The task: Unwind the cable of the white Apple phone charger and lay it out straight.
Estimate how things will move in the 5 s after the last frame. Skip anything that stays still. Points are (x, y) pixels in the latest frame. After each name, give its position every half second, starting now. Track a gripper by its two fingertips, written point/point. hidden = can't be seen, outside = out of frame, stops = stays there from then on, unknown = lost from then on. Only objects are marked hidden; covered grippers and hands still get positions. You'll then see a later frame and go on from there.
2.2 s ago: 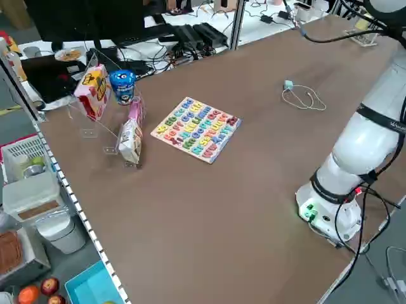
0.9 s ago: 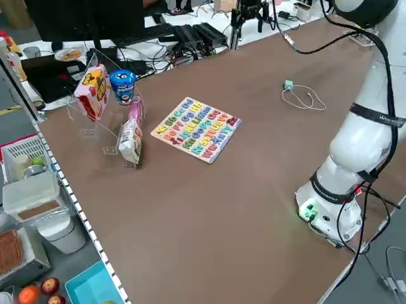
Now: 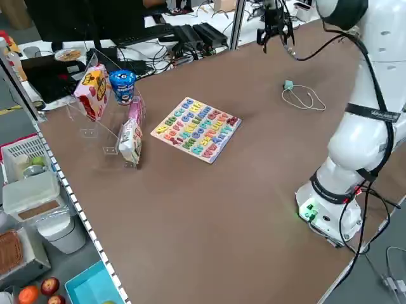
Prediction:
right gripper: (265, 54)/(286, 47) (270, 72)/(290, 66) (274, 89)/(292, 84) (276, 92)/(293, 87) (278, 96)/(294, 90) (280, 99)/(296, 92) (281, 100)/(293, 94) (282, 100)/(291, 96) (282, 99)/(288, 96) (283, 99)/(286, 97) (284, 96)/(287, 94)

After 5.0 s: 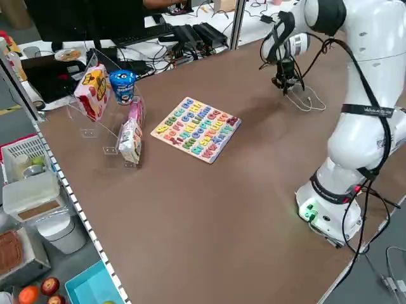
phone charger with white cable: (303, 97) (305, 95) (307, 93) (310, 91) (321, 92) (332, 93) (336, 93) stops
left gripper: outside outside outside (298, 63)/(317, 65) (297, 63)/(315, 65) (295, 63)/(313, 65) (292, 68)/(310, 70) (288, 77)/(306, 79) (285, 83)/(303, 85) (282, 82)/(299, 84) (283, 84)/(297, 86)
right gripper: (284, 96)/(287, 94) (296, 85)/(299, 84) (308, 75)/(312, 74) (324, 66)/(327, 66) (351, 65)/(354, 64) (378, 63)/(381, 63) outside outside outside outside outside

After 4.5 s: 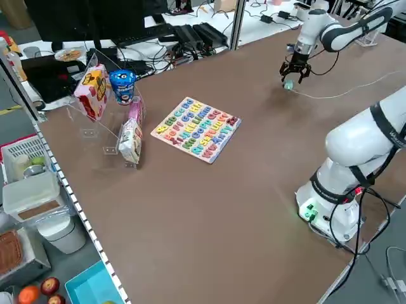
phone charger with white cable: (336, 92) (337, 92) (339, 92) (339, 91) (338, 88) (335, 82) (332, 75) (331, 72) (331, 70) (327, 74) (323, 78)
left gripper: (282, 82)/(299, 84) (283, 84)/(297, 86) (284, 87)/(294, 88) (284, 87)/(293, 88) (282, 84)/(291, 84) (279, 76)/(287, 77) (276, 68)/(283, 69) (274, 66)/(280, 67) (271, 64)/(278, 65) (271, 67)/(278, 68) (272, 67)/(279, 68)
right gripper: outside outside outside outside outside outside outside outside (398, 65)/(402, 65) (391, 66)/(395, 65) (384, 66)/(390, 65)

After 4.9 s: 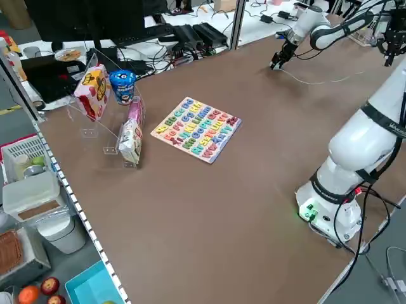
phone charger with white cable: (324, 77) (319, 86) (314, 94) stops
left gripper: (271, 69)/(278, 70) (272, 61)/(281, 61) (272, 52)/(283, 52) (280, 45)/(288, 45) (289, 39)/(294, 39) (295, 35)/(298, 35) outside outside outside outside outside
right gripper: (386, 67)/(390, 66) (378, 62)/(394, 62) (371, 58)/(398, 58) outside outside outside outside outside outside outside outside

